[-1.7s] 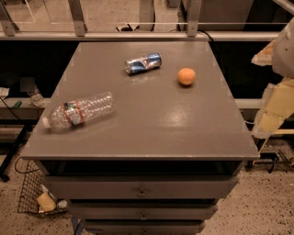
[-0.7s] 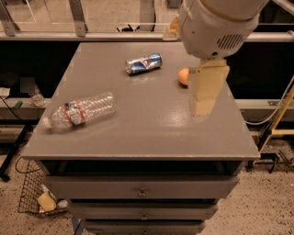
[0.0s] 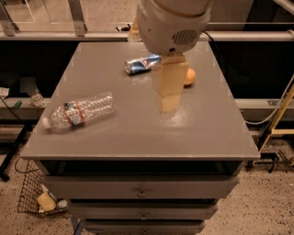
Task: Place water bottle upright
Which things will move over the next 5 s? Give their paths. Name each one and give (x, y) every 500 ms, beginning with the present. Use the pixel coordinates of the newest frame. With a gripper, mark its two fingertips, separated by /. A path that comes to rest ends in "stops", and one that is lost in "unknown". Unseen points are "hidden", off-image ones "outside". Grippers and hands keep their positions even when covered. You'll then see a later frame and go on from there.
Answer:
clear plastic water bottle: (80, 112) (80, 112) (80, 112) (80, 112) (80, 112) (80, 112) (82, 110) (83, 103) (85, 90) (84, 75) (85, 74)
robot gripper with yellow fingers: (168, 116)/(130, 40) (119, 117)/(80, 53) (93, 121)/(57, 68) (79, 127)/(47, 85) (66, 133)/(38, 101) (72, 132)/(52, 103) (76, 129)/(64, 105) (78, 121)/(71, 102) (79, 106)/(73, 87) (78, 90)/(73, 73) (75, 86)/(71, 69)

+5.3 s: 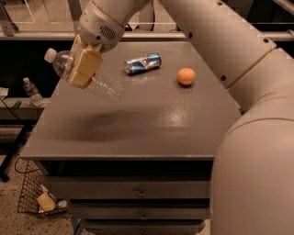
clear plastic water bottle: (86, 76) (93, 80) (96, 84) (97, 82) (101, 83) (107, 80) (112, 77) (111, 77) (107, 80) (104, 83) (101, 85)
robot gripper with yellow fingers: (73, 85)/(70, 68) (79, 88)/(76, 70) (83, 89)/(80, 71) (82, 87)/(81, 68) (86, 86)/(87, 66) (92, 80)/(97, 61) (98, 74)/(105, 57) (96, 74)/(104, 58) (91, 76)/(100, 60) (88, 79)/(97, 63) (85, 82)/(95, 66)

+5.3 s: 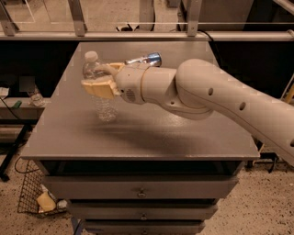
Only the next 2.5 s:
robot gripper with yellow fingers: (83, 84)/(93, 67) (82, 85)/(92, 68) (79, 85)/(93, 66) (74, 95)/(103, 60) (70, 104)/(112, 56) (87, 110)/(129, 63)

